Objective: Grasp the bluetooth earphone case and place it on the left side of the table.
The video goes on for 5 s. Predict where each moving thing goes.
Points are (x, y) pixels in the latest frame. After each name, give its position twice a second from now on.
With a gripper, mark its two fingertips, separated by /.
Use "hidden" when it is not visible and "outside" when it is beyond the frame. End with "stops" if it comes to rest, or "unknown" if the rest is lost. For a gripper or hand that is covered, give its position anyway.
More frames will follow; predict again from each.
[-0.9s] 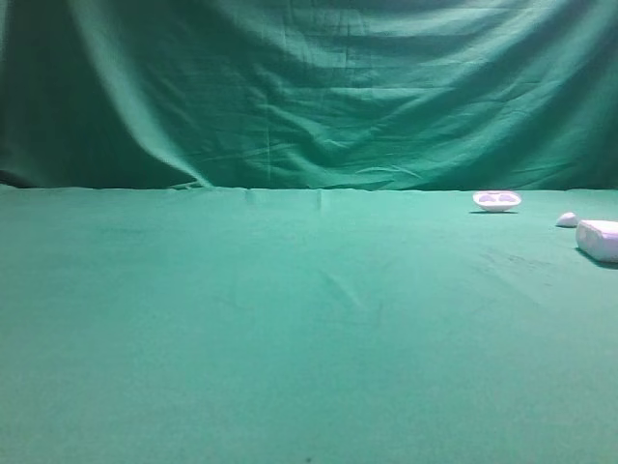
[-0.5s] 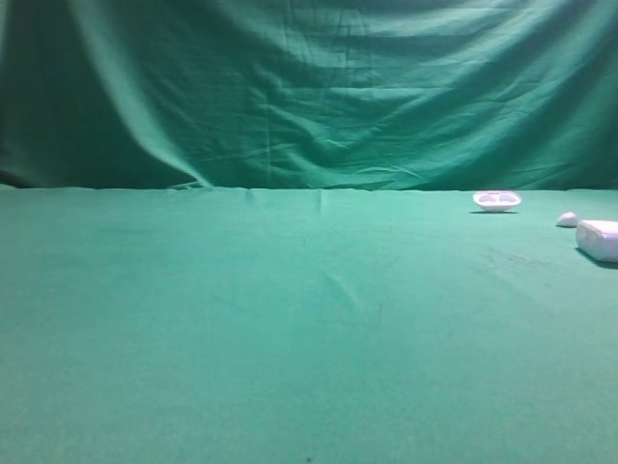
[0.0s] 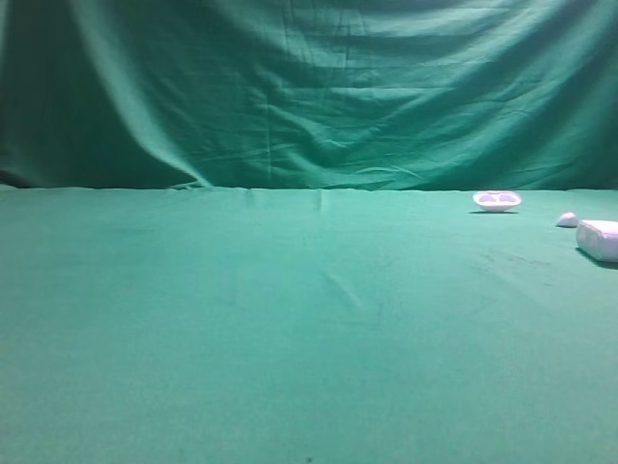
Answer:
white earphone case: (604, 241) (604, 241) (604, 241) (604, 241) (604, 241) (578, 229) (443, 171) (309, 112) (187, 74) (132, 143) (77, 212)
black robot gripper: outside outside outside outside outside (525, 233)/(592, 232) (398, 175)/(462, 177) (271, 117)/(332, 121) (153, 73)/(215, 79) (86, 106)/(171, 111) (19, 138)/(127, 142)

